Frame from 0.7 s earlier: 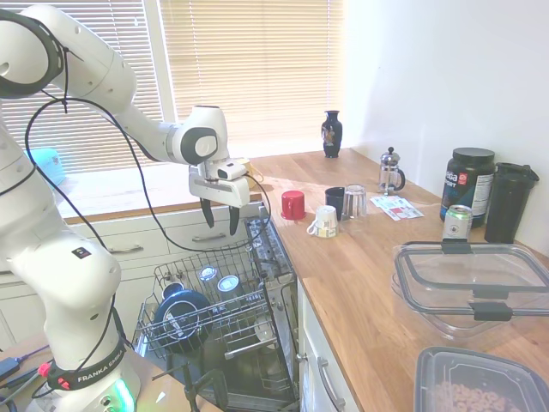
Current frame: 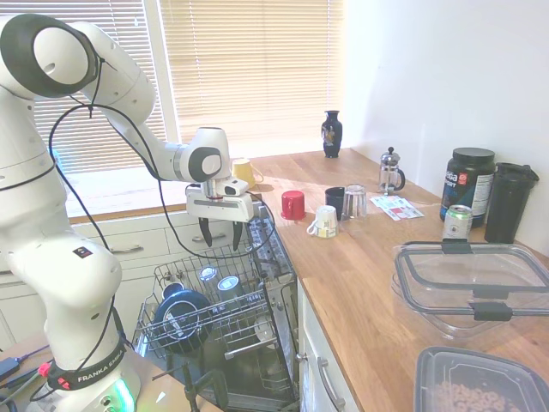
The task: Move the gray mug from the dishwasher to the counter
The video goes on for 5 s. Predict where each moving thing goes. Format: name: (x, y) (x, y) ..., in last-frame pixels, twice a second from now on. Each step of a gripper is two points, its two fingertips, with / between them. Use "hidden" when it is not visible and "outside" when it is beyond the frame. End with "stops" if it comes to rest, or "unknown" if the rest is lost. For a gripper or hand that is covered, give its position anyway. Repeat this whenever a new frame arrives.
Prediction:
gray mug: (231, 293) (231, 293) (231, 293) (231, 293) (231, 293) (231, 293) (231, 292) (231, 291) (231, 290) (228, 275) (218, 252)
gripper: (235, 246)/(212, 242) (233, 264)/(208, 265) (238, 279)/(215, 283) (245, 284)/(223, 290) (243, 298)/(221, 305) (244, 303)/(222, 309) (244, 301)/(225, 307) (241, 303)/(233, 306) (235, 305)/(234, 305) (227, 290)/(227, 290) (210, 267)/(209, 267)

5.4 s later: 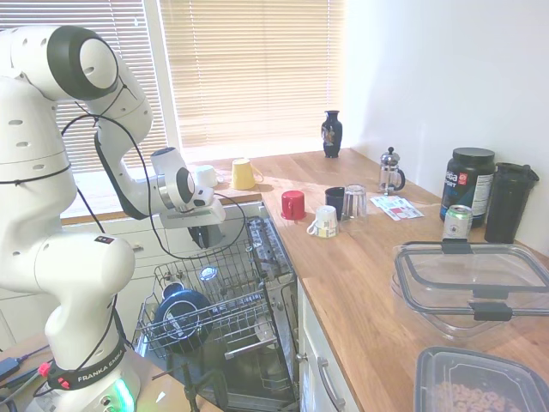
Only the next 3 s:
gray mug: (209, 233) (230, 200) (270, 193) (288, 209) (297, 216) (300, 216) (302, 216)
gripper: (205, 245)/(205, 245) (227, 211)/(227, 211) (265, 206)/(264, 206) (282, 226)/(282, 226) (292, 227)/(292, 227) (294, 226)/(293, 226) (296, 224)/(292, 223)

